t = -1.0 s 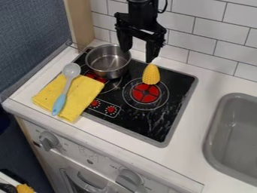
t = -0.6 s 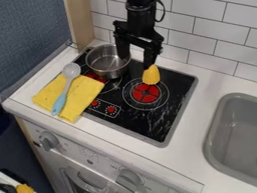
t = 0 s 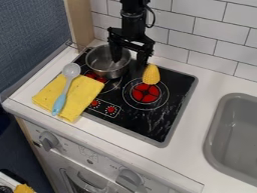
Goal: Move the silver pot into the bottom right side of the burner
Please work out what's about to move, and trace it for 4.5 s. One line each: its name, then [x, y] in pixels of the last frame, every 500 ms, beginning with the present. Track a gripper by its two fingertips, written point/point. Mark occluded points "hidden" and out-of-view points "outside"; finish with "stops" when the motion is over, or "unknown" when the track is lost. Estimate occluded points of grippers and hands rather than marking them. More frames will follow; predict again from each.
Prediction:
silver pot: [108, 61] [107, 61] [106, 57] [105, 53] [118, 77] [135, 107] [145, 124] [147, 120] [148, 116] [150, 113]
black robot gripper: [116, 62]/[140, 73] [117, 66]/[137, 76] [120, 62]/[133, 68] [123, 58]/[128, 60] [139, 84]/[142, 86] [157, 119]/[161, 122] [166, 134]/[174, 139] [163, 121]/[178, 129] [160, 108]/[181, 119] [157, 98]/[184, 111]

